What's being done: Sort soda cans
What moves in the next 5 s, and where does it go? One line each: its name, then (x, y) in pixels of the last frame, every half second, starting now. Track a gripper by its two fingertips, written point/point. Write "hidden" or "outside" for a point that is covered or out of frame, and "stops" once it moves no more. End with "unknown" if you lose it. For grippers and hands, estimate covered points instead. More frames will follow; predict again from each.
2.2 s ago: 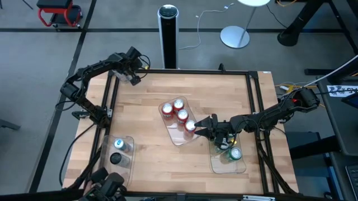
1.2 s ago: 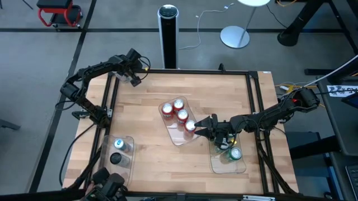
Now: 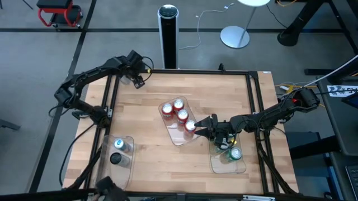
blue and silver can: (131, 78) (137, 101) (141, 124) (130, 140) (120, 142) (114, 143) (110, 145) stops
robot's left gripper: (136, 72)/(140, 78) (144, 87)/(148, 94) (137, 118)/(140, 125) (126, 132)/(129, 139) (116, 128)/(120, 134) (102, 138)/(109, 143) (100, 138)/(107, 144) (106, 139)/(112, 145) (108, 138)/(114, 146) (103, 137)/(109, 144) (121, 100)/(123, 106)

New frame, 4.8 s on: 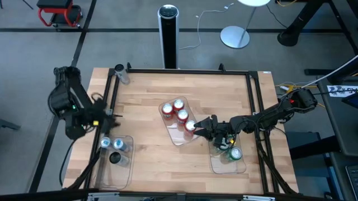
robot's left gripper: (116, 120)/(120, 125) (118, 86)/(122, 93) (116, 73)/(125, 77) (115, 70)/(126, 73) (114, 69)/(129, 75) (118, 76)/(133, 80) (118, 80)/(132, 82) (115, 76)/(129, 77) (115, 74)/(129, 74) (115, 73)/(128, 73) (115, 71)/(128, 70)

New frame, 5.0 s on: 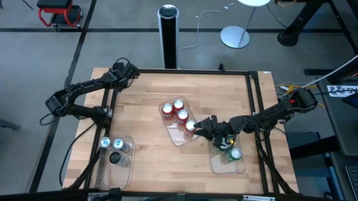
silver can with black top: hidden hidden hidden hidden hidden (148, 90) (149, 104) (146, 124) (137, 140) (128, 154) (121, 165)
robot's left gripper: (115, 71)/(128, 70) (113, 70)/(126, 68) (114, 70)/(125, 67) (116, 70)/(124, 68) (122, 69)/(131, 69) (137, 73)/(146, 77) (147, 91)/(152, 99) (146, 113)/(146, 123) (139, 130)/(137, 141) (131, 150)/(129, 161) (125, 155)/(123, 166)

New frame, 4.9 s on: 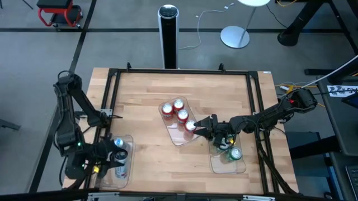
silver can with black top: (121, 165) (122, 168) (122, 168) (121, 169) (121, 170) (120, 170) (112, 171) stops
robot's left gripper: (125, 152)/(124, 163) (126, 160)/(125, 171) (127, 160)/(127, 172) (122, 162)/(122, 174) (123, 161)/(122, 174) (124, 161)/(123, 175) (125, 160)/(123, 176) (124, 155)/(121, 172) (128, 140)/(127, 157) (135, 128)/(137, 145) (155, 125)/(158, 141)
robot's right gripper: (194, 132)/(194, 126) (194, 132)/(194, 125) (194, 132)/(194, 125) (194, 132)/(194, 125) (194, 132)/(194, 125) (194, 132)/(194, 125) (194, 132)/(194, 125) (193, 131)/(195, 123) (193, 131)/(194, 124) (186, 126)/(182, 122) (192, 124)/(184, 119)

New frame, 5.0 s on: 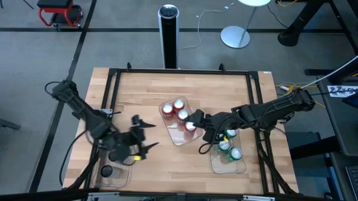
clear plastic tray: (180, 121) (180, 121) (179, 123) (176, 129) (174, 136) (172, 143) (173, 150) (180, 153) stops
red soda can: (168, 112) (168, 112) (167, 113) (165, 119) (162, 125) (161, 131) (165, 136) (175, 136) stops
red soda can: (178, 107) (178, 107) (178, 108) (176, 115) (174, 121) (172, 127) (177, 134) (187, 138) stops
red soda can: (182, 118) (182, 118) (182, 119) (179, 126) (177, 132) (175, 139) (177, 147) (185, 150) stops
red soda can: (190, 128) (190, 128) (189, 130) (186, 137) (183, 144) (181, 152) (181, 160) (185, 164) stops
robot's left gripper: (155, 125)/(158, 141) (177, 129)/(178, 143) (181, 133)/(181, 146) (181, 137)/(181, 146) (178, 151)/(178, 151) (165, 173)/(165, 173) (163, 176)/(162, 176) (166, 173)/(164, 174) (170, 167)/(165, 173) (166, 150)/(163, 156) (158, 112)/(157, 116)
robot's right gripper: (192, 124)/(184, 119) (197, 124)/(188, 120) (197, 125)/(188, 120) (197, 125)/(188, 120) (198, 125)/(188, 120) (198, 131)/(188, 126) (198, 132)/(188, 128) (198, 132)/(188, 128) (198, 132)/(188, 127) (194, 129)/(185, 123) (191, 115)/(184, 107)

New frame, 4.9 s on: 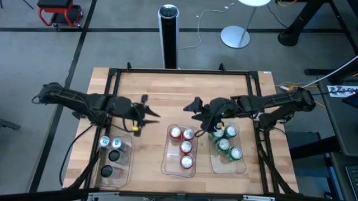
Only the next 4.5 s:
robot's left gripper: (161, 118)/(160, 122) (145, 99)/(145, 103) (140, 102)/(140, 105) (138, 107)/(138, 110) (137, 107)/(137, 110) (137, 107)/(137, 110) (137, 109)/(137, 113) (141, 107)/(142, 110) stops
robot's right gripper: (191, 117)/(184, 110) (203, 107)/(201, 97) (214, 109)/(218, 98) (216, 114)/(220, 104) (222, 106)/(229, 96) (226, 108)/(234, 98) (223, 111)/(229, 102) stops

